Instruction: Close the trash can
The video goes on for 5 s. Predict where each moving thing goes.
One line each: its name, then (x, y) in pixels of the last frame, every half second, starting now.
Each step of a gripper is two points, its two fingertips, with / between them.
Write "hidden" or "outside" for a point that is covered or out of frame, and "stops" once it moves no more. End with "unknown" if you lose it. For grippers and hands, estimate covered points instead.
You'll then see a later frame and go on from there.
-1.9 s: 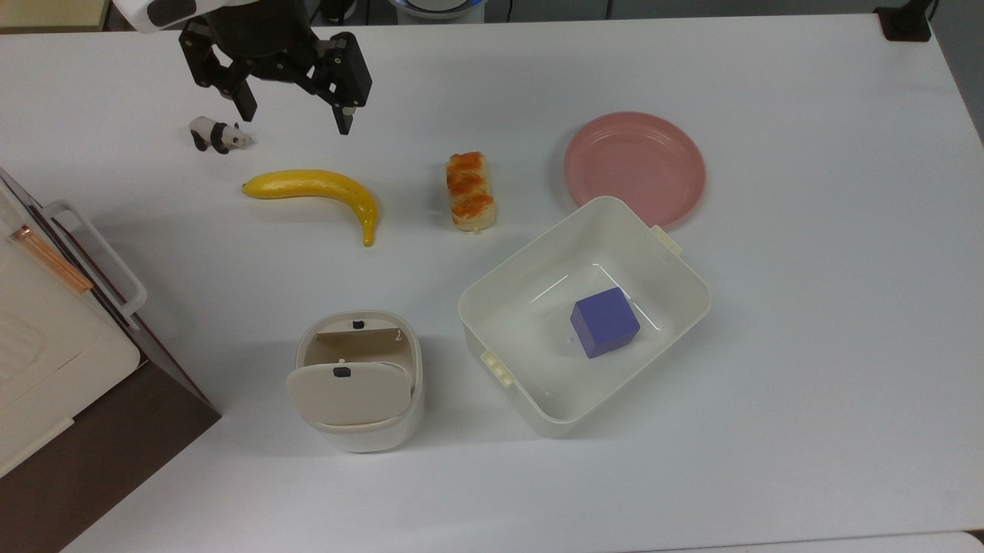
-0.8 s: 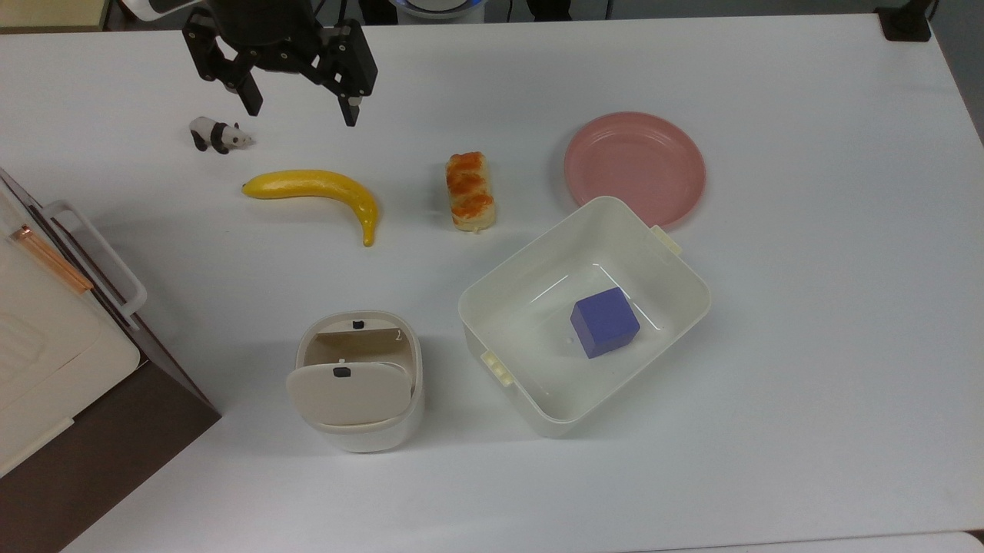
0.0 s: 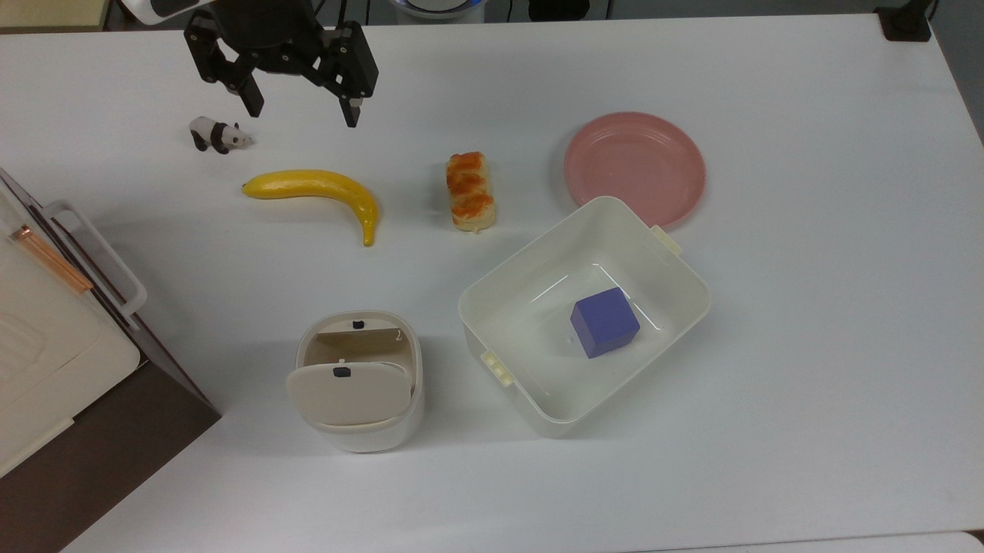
gripper: (262, 111)/(350, 120) (263, 111)/(350, 120) (274, 117)/(343, 124) (310, 129)/(311, 129) (294, 218)/(295, 218) (315, 274)/(315, 275) (326, 327)/(327, 328) (307, 367)/(308, 367) (305, 378)/(306, 379) (343, 384)/(344, 385) (345, 367)/(346, 368)

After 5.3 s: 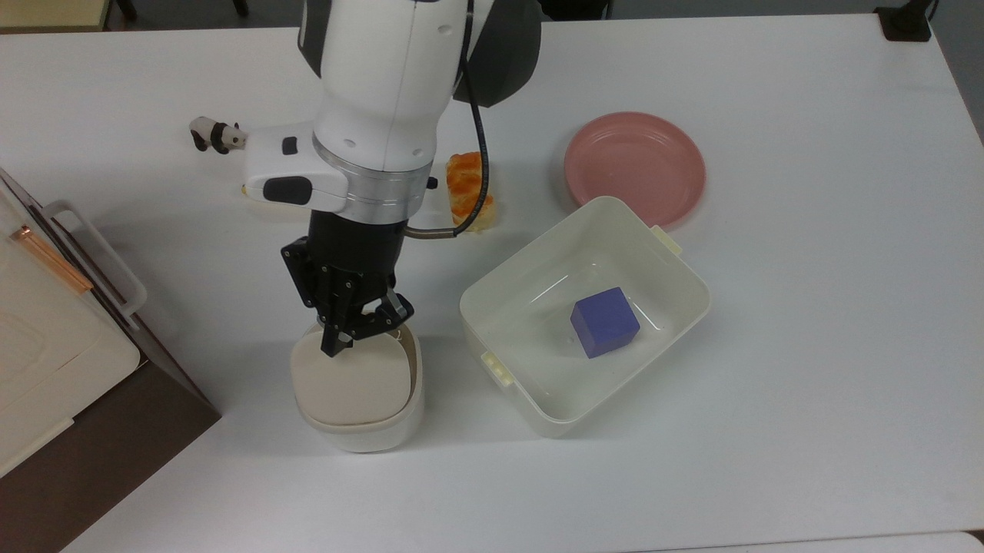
gripper: (332, 350)/(333, 350) (327, 345)/(327, 346) (342, 338)/(343, 339) (353, 334)/(354, 334) (356, 332)/(357, 333) (356, 330)/(357, 330) (354, 329)/(354, 329) (326, 301)/(327, 302) (326, 173)/(327, 173) (331, 120)/(332, 120) (298, 106)/(324, 104)

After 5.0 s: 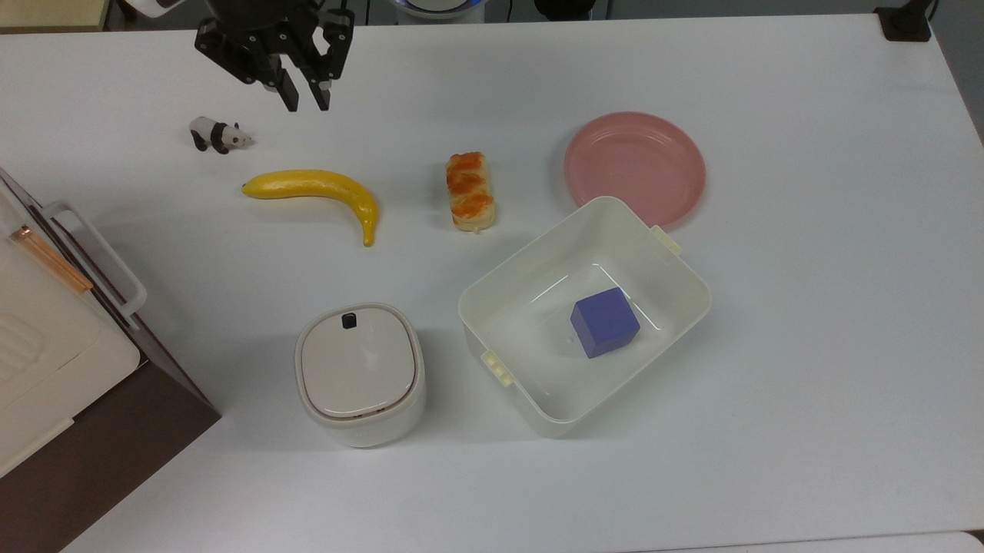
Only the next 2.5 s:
gripper: (298, 105)/(324, 104) (258, 94)/(347, 90) (248, 88)/(339, 85) (252, 85)/(343, 82) (271, 85)/(360, 87) (270, 85)/(360, 87)

